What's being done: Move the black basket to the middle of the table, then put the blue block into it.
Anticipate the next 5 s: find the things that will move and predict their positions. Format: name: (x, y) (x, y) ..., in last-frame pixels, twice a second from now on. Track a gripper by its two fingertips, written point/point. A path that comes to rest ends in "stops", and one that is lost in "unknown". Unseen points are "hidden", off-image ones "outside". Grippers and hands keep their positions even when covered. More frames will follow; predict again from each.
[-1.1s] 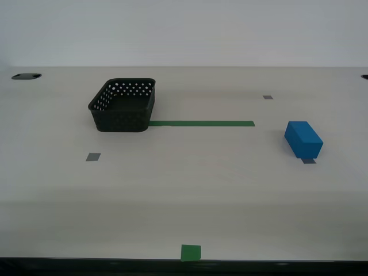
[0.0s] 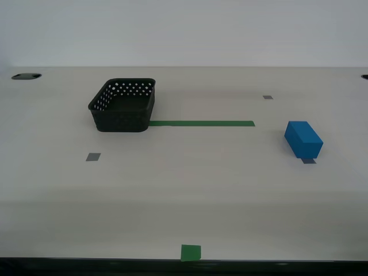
black perforated basket: (123, 106) (123, 106) (123, 106) (123, 106) (123, 106) (125, 102) (129, 93) (135, 85) (182, 98) (196, 115) (193, 128)
left gripper: outside outside (86, 76)/(89, 75) (86, 84)/(96, 82) (87, 95)/(104, 92) (90, 98)/(109, 95) (97, 92)/(108, 91) (106, 88)/(109, 87) (149, 99)/(152, 99) (162, 108)/(166, 109) (148, 95)/(172, 95)

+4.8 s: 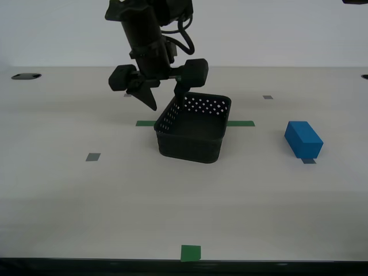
blue block: (304, 140) (304, 140) (304, 140) (304, 140) (303, 140) (301, 137) (280, 75) (221, 58) (203, 95) (199, 119) (198, 124)
left gripper: (155, 110)/(181, 109) (131, 61)/(154, 63) (79, 50)/(102, 54) (57, 76)/(80, 80) (56, 81)/(79, 84) (57, 81)/(80, 84) (58, 80)/(80, 83) (59, 79)/(82, 81) stops
right gripper: outside (354, 51)/(367, 56) (338, 72)/(356, 77) (309, 112)/(328, 116) (291, 131)/(314, 133) (288, 136)/(311, 136) (268, 77)/(293, 75) (211, 62)/(233, 56) (195, 99)/(213, 94) (188, 99)/(214, 97) (186, 97)/(212, 97)

